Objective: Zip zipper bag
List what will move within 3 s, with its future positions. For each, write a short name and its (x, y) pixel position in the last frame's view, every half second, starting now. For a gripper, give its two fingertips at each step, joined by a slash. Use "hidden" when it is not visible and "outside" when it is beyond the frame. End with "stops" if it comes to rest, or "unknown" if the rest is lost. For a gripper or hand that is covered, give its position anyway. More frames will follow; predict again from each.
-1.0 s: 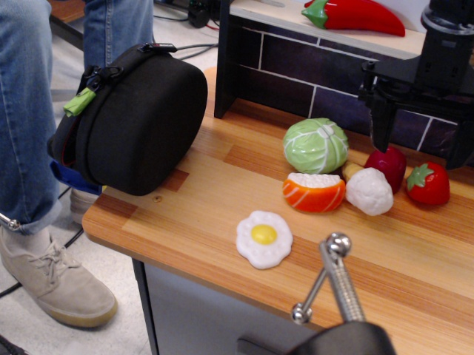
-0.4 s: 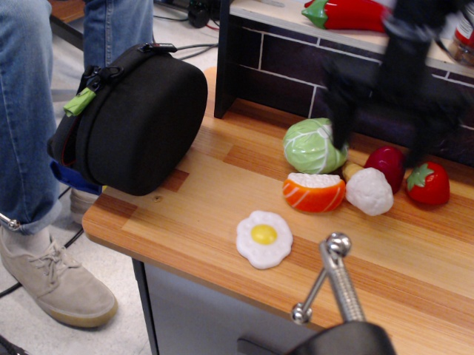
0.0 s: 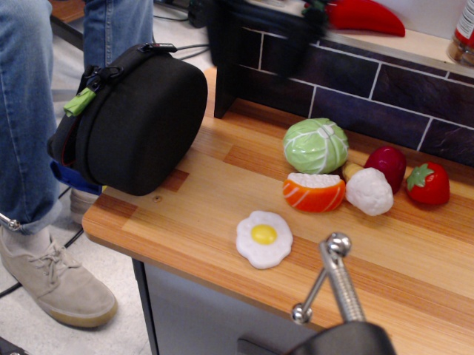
green zipper pull: (80, 101) (80, 101) (80, 101) (81, 102) (84, 105) (80, 111) (58, 135)
black robot gripper: (221, 65)/(285, 78) (75, 47)/(126, 70) (32, 58)/(72, 85) (51, 90)/(89, 117) (70, 99)/(98, 122) (72, 110)/(80, 115) (50, 133)/(57, 138)

